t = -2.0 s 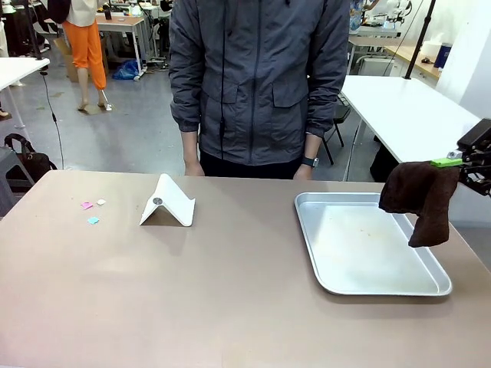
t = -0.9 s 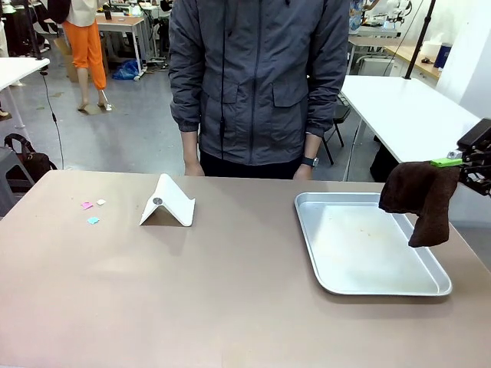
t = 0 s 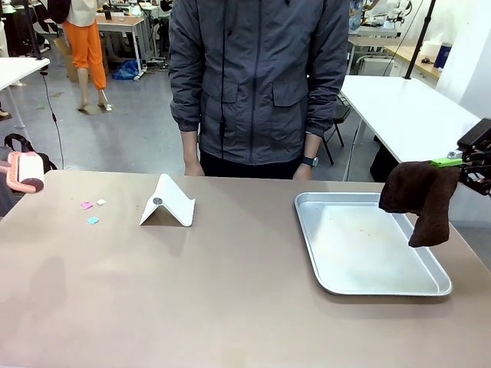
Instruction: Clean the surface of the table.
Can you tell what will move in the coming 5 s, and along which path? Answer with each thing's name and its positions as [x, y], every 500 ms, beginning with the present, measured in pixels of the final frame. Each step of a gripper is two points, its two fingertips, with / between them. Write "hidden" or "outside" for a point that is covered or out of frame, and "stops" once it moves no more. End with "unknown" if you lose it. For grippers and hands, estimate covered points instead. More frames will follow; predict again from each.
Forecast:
pink lint roller with black handle: [11, 169] [39, 192] [54, 198] [66, 201] [82, 194] [65, 189] [9, 202] [3, 230] [4, 230] [4, 230] [6, 222]
dark brown cloth: [421, 198] [421, 198] [421, 198] [421, 198] [421, 198] [421, 198] [421, 198] [421, 198] [421, 198] [421, 198] [417, 188]
robot's left gripper: outside [9, 178]/[4, 185] [26, 187]/[20, 192] [44, 188]/[37, 193] [69, 182]/[62, 187] [54, 173]/[49, 178] outside outside outside outside outside

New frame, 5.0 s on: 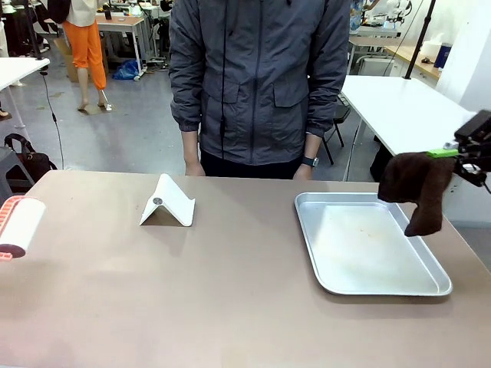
pink lint roller with black handle: [6, 222] [49, 170] [110, 160] [170, 150] [178, 166] [178, 169] [177, 177] [176, 185] [176, 191] stops
dark brown cloth: [417, 188] [323, 175] [288, 202] [254, 229] [259, 230] [260, 231] [258, 233] [257, 236] stops
pink paper scrap: hidden hidden hidden [187, 146] [192, 163] [192, 168] [190, 174] [189, 181] [188, 187] stops
robot's left gripper: outside outside [100, 115]/[93, 122] [159, 129]/[150, 132] [171, 146]/[163, 149] [172, 152]/[164, 155] [171, 160]/[163, 163] [171, 170]/[164, 173] [170, 175]/[162, 177] [180, 166]/[149, 176] [177, 166]/[149, 175]
robot's right gripper: [434, 164]/[434, 160] [339, 145]/[338, 142] [260, 186]/[258, 184] [253, 208]/[251, 206] [264, 208]/[263, 206] [267, 209]/[265, 207] [264, 210]/[262, 209] [263, 216]/[261, 214] [260, 218]/[259, 216] [271, 223]/[250, 207] [268, 225]/[251, 211]

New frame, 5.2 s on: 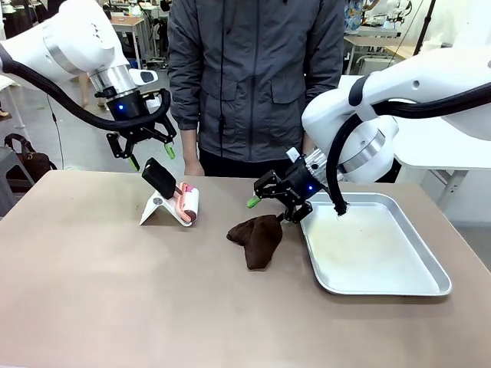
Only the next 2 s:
robot's left gripper: [174, 160]/[142, 171] [144, 161]/[114, 177] [106, 193]/[98, 210] [61, 188]/[85, 209] [65, 189]/[86, 208]
robot's right gripper: [271, 225]/[249, 207] [292, 216]/[270, 193] [355, 226]/[348, 189] [358, 211]/[369, 172] [361, 219]/[370, 179]

